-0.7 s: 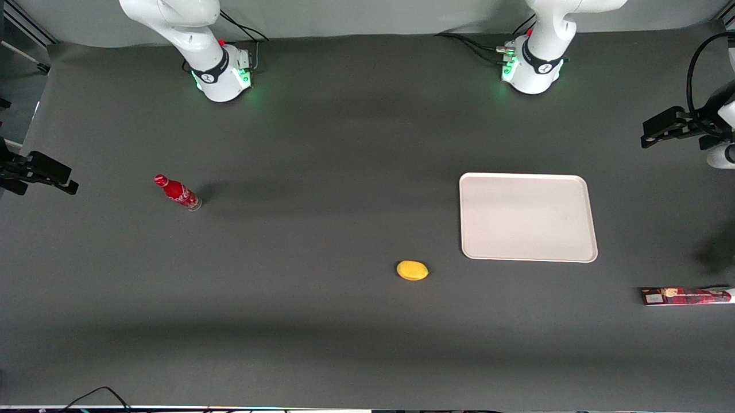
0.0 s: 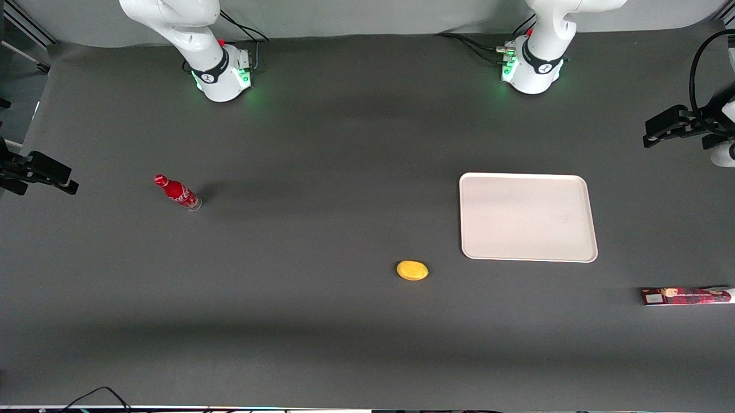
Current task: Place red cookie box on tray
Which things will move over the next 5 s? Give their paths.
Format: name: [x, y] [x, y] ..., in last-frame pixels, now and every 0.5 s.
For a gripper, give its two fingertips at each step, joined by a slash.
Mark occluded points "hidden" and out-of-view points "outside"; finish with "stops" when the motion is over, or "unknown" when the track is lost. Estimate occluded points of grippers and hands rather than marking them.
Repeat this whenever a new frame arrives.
red cookie box: [691, 296] [691, 296] [691, 296] [691, 296] [691, 296] [691, 296] [691, 296] [691, 296] [693, 295] [700, 292] [708, 288]
right gripper: [644, 143]/[647, 125] outside outside outside outside outside [713, 305]/[708, 296] [720, 307]/[725, 295] [712, 306]/[717, 293] [717, 301]/[723, 290] [723, 295]/[730, 286]

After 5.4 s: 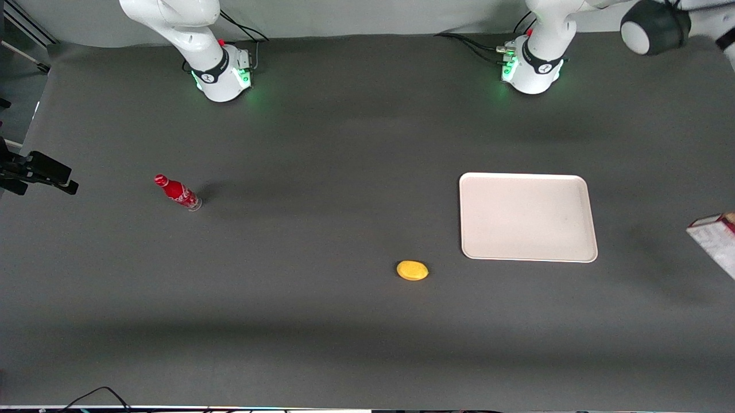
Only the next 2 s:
red cookie box: [730, 251] [708, 187] [637, 180] [599, 197] [588, 211]
right gripper: outside [693, 180]/[709, 176] [635, 187]/[648, 184] [594, 200]/[605, 199] [585, 211]/[596, 210]

